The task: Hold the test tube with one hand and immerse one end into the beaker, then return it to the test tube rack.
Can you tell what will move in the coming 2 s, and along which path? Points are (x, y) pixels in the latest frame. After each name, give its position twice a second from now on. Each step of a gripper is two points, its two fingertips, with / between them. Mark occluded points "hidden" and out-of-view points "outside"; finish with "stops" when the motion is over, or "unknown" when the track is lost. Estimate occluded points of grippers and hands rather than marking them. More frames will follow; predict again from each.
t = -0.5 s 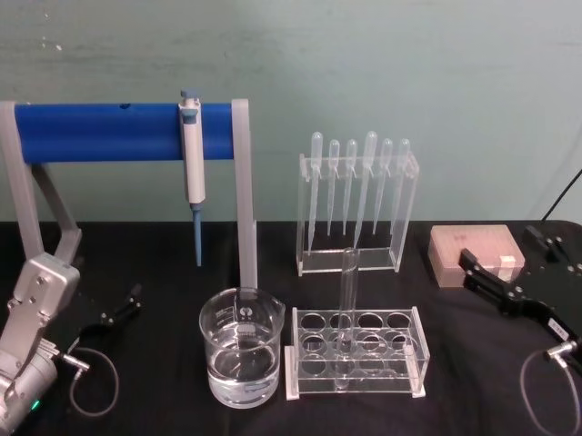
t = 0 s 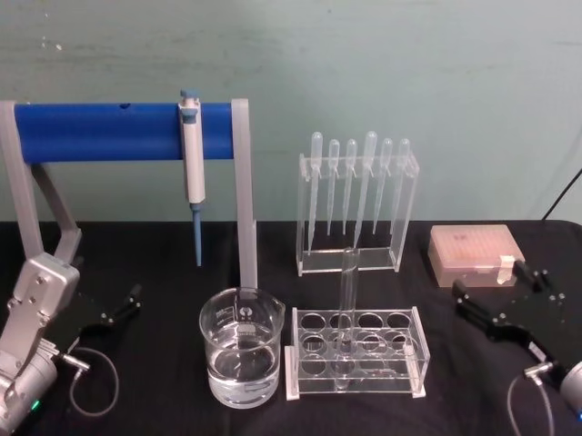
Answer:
robot's right gripper: (457, 288)/(514, 267) (444, 308)/(499, 287) stops

